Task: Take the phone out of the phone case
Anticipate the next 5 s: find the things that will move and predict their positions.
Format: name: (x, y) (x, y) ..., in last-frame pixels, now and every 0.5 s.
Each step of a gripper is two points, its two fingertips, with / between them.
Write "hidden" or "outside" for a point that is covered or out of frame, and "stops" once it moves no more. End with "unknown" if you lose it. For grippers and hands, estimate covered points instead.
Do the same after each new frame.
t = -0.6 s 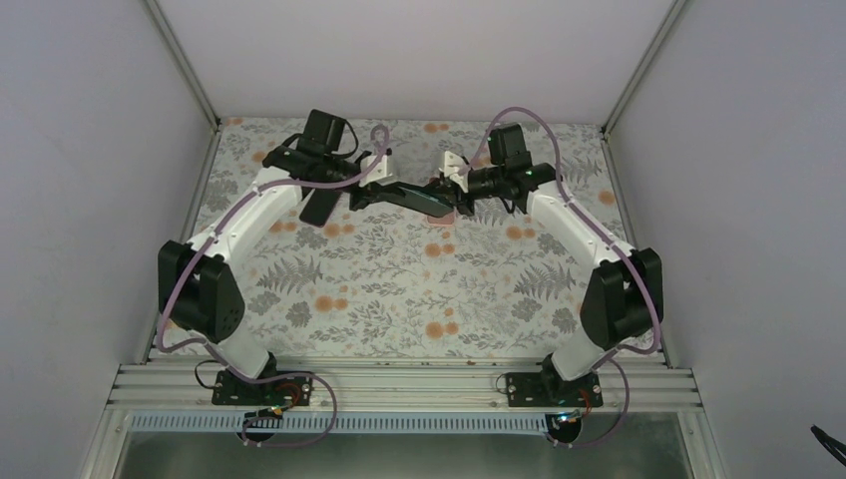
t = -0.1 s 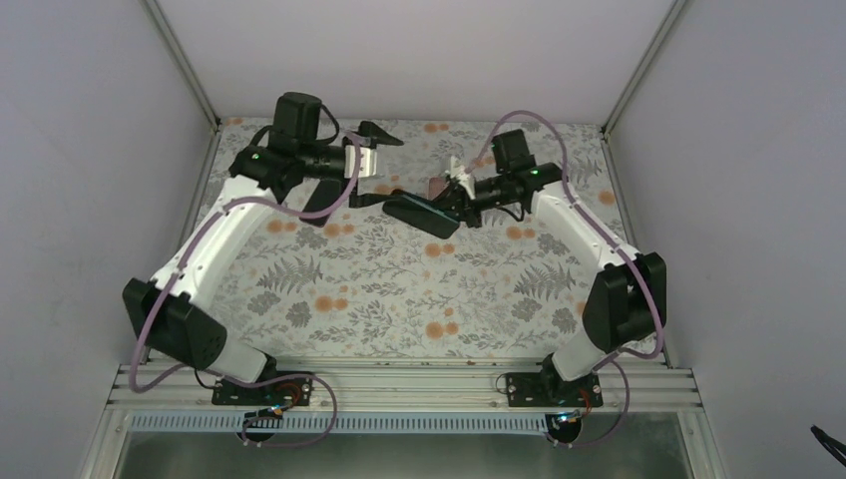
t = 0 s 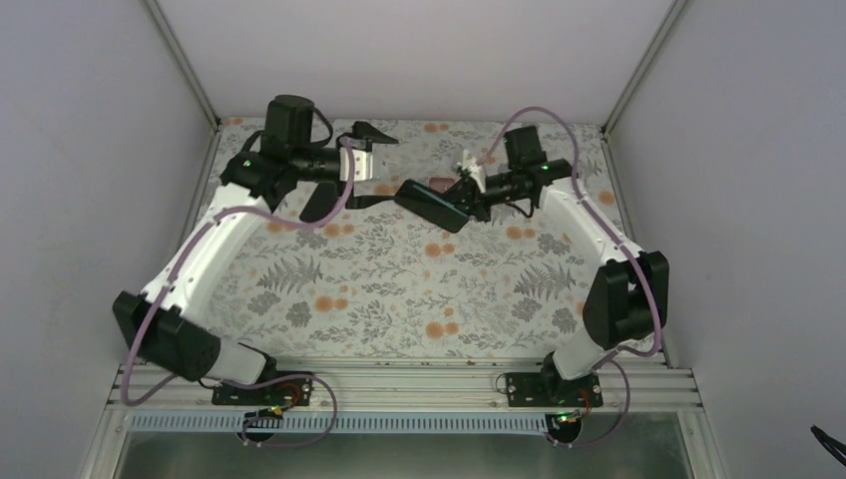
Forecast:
black phone: (431, 205) (457, 152) (483, 98) (491, 78) (489, 79) (490, 77) (487, 76) (483, 76) (482, 75) (481, 74) (471, 92)
black phone case: (431, 206) (458, 152) (484, 99) (493, 78) (491, 79) (491, 77) (489, 76) (486, 76) (484, 75) (483, 74) (474, 92)
robot's left gripper: (396, 143)/(396, 196) (412, 131)/(428, 180) (448, 87)/(481, 131) (472, 96)/(501, 137) (467, 83)/(499, 124) (468, 80)/(500, 117) (467, 84)/(493, 105) (476, 94)/(489, 105) (480, 96)/(490, 103) (485, 97)/(489, 100) (476, 114)/(479, 117)
robot's right gripper: (439, 203)/(439, 201) (473, 119)/(474, 118) (498, 92)/(500, 91) (498, 88)/(500, 88) (496, 90)/(498, 89) (497, 86)/(500, 86) (491, 81)/(494, 81) (488, 84)/(490, 84) (488, 84)/(490, 84) (489, 82)/(491, 82) (481, 103)/(482, 104)

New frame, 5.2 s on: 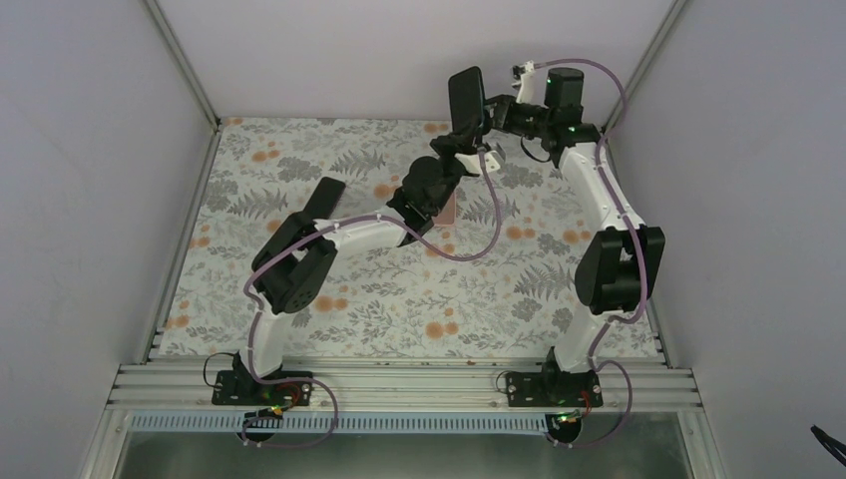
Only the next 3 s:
black phone: (465, 102) (465, 103) (432, 88) (372, 140) (353, 191) (360, 222) (365, 237)
black phone case: (468, 102) (489, 107) (518, 110) (515, 163) (510, 212) (511, 236) (512, 247)
robot's left gripper: (474, 117)/(477, 121) (474, 122)/(477, 126) (425, 68)/(428, 70) (388, 150)/(389, 152) (357, 211)/(357, 213) (372, 242)/(372, 244) (401, 243)/(396, 274)
robot's right gripper: (480, 107)/(481, 107) (482, 114)/(484, 114) (536, 113)/(538, 113) (522, 153)/(524, 153) (515, 236)/(517, 236) (519, 244)/(550, 238) (549, 220)/(589, 204)

